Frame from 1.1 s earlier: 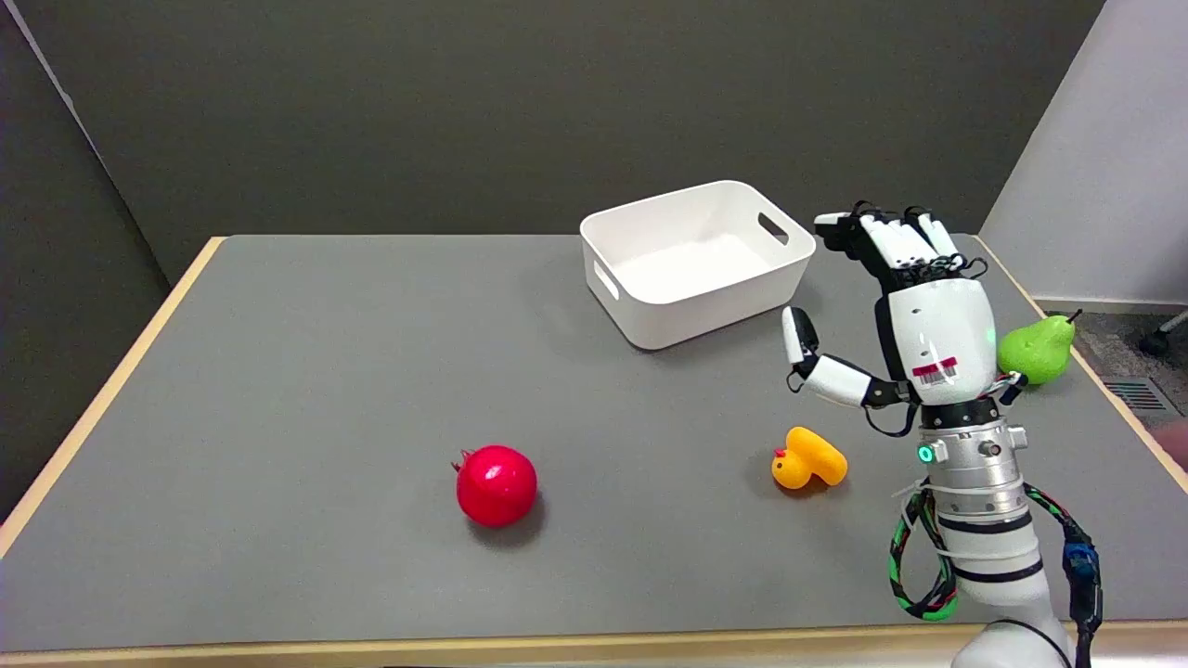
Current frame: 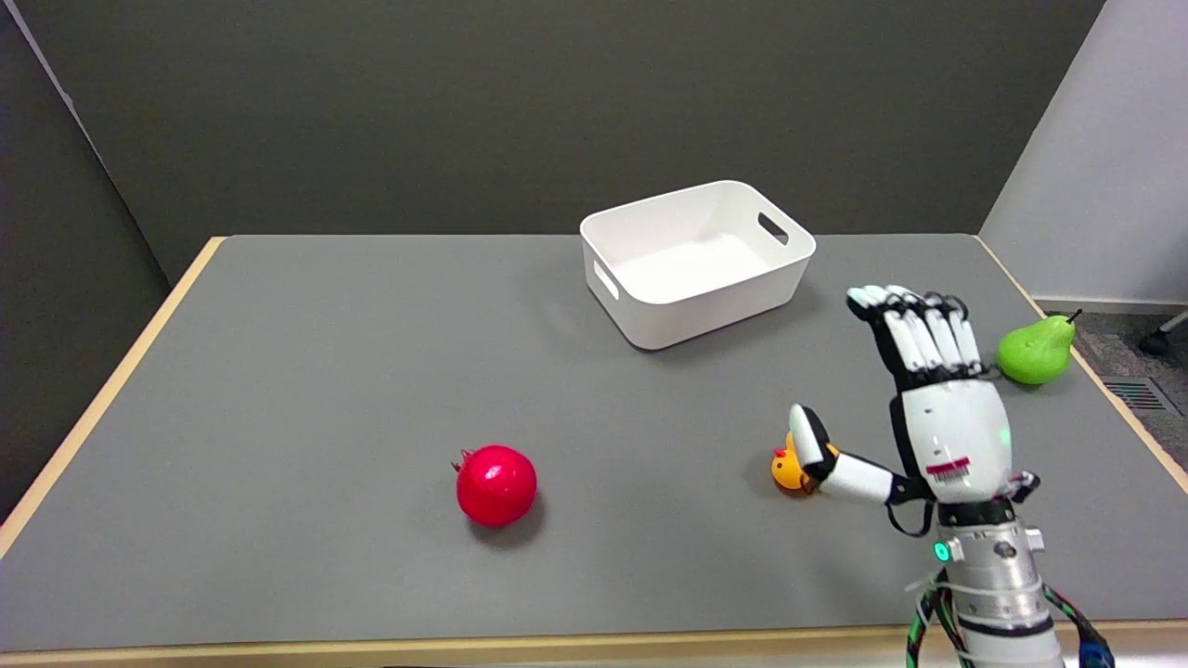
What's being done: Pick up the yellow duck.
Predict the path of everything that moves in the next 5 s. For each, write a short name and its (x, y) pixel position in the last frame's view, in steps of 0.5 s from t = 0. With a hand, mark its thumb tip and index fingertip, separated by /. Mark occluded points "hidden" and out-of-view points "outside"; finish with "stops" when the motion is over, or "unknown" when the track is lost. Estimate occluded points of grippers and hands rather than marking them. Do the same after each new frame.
yellow rubber duck: (809, 458) (809, 458) (809, 458) (809, 458) (809, 458) (809, 458) (811, 460) (810, 461) (794, 448) (779, 435) (783, 433)
white five-fingered robot hand: (796, 408)/(850, 295) (784, 460)/(854, 341) (774, 486)/(845, 368) (768, 492)/(835, 379) (767, 494)/(831, 386) (770, 488)/(819, 392) (775, 475)/(805, 409) (774, 458)/(797, 427) (768, 429)/(781, 399) (761, 399)/(766, 371) (747, 385)/(757, 343)

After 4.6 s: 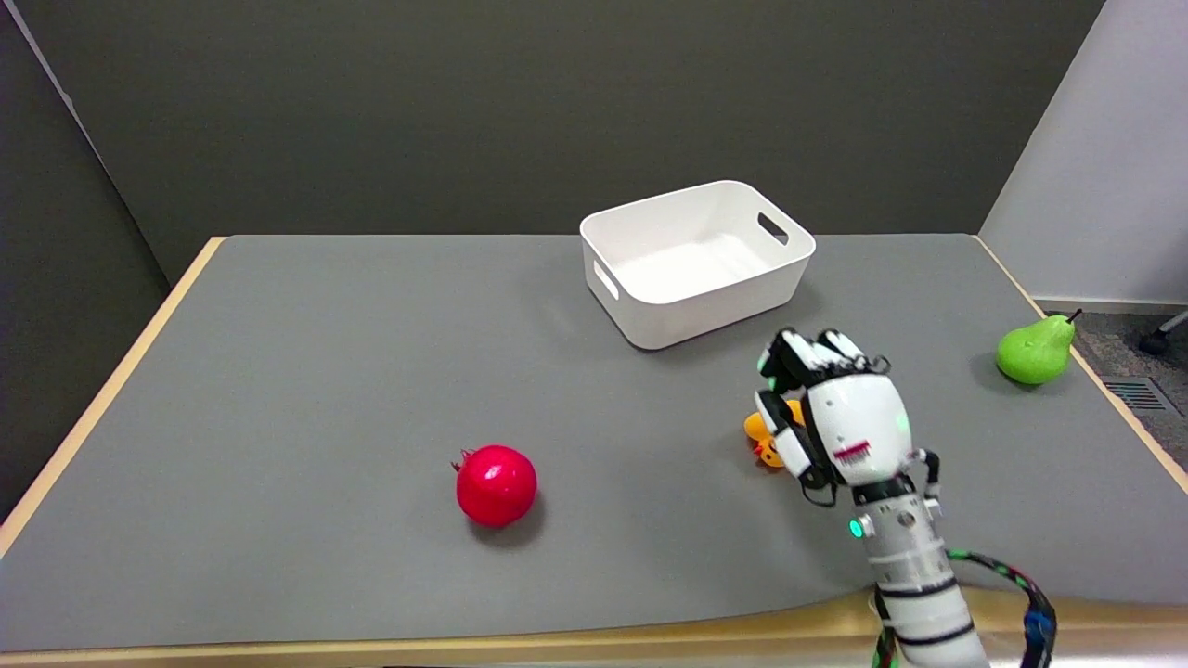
yellow rubber duck: (776, 432) (785, 433) (792, 434) (791, 433) (793, 434) (793, 434) (793, 434) (791, 434) (785, 433) (779, 433) (768, 407)
white five-fingered robot hand: (759, 393)/(763, 366) (744, 383)/(756, 338) (739, 392)/(759, 328) (782, 469)/(816, 382) (816, 515)/(866, 407) (800, 500)/(838, 393) (800, 471)/(832, 376) (795, 464)/(823, 377) (778, 466)/(810, 388) (762, 468)/(797, 400) (745, 445)/(782, 380)

